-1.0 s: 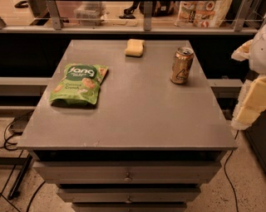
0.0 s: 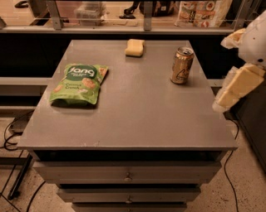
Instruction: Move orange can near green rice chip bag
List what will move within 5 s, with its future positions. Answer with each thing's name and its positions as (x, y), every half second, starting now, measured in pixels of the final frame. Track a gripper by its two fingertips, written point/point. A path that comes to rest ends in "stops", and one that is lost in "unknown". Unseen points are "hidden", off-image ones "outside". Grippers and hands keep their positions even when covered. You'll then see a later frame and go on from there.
orange can: (182, 65) (182, 65) (182, 65) (182, 65) (182, 65) (182, 65) (182, 65) (180, 66) (175, 60) (164, 51) (152, 50)
robot gripper with yellow fingers: (217, 108)/(223, 43) (213, 95)/(224, 35) (208, 87)/(224, 31) (203, 77)/(225, 27) (197, 75)/(222, 33) (189, 76)/(212, 42) (181, 76)/(203, 47) (175, 72)/(184, 56) (168, 64)/(172, 52) (158, 56)/(162, 43) (145, 55)/(149, 42)

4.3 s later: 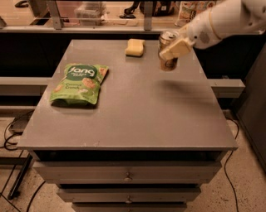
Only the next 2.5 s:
orange can: (168, 51) (156, 50) (143, 49) (128, 53) (113, 65) (110, 71)
robot gripper with yellow fingers: (162, 56)/(166, 43) (150, 55)/(154, 42) (137, 54)/(141, 42) (122, 59)/(126, 46) (108, 70)/(112, 57) (104, 75)/(108, 62)

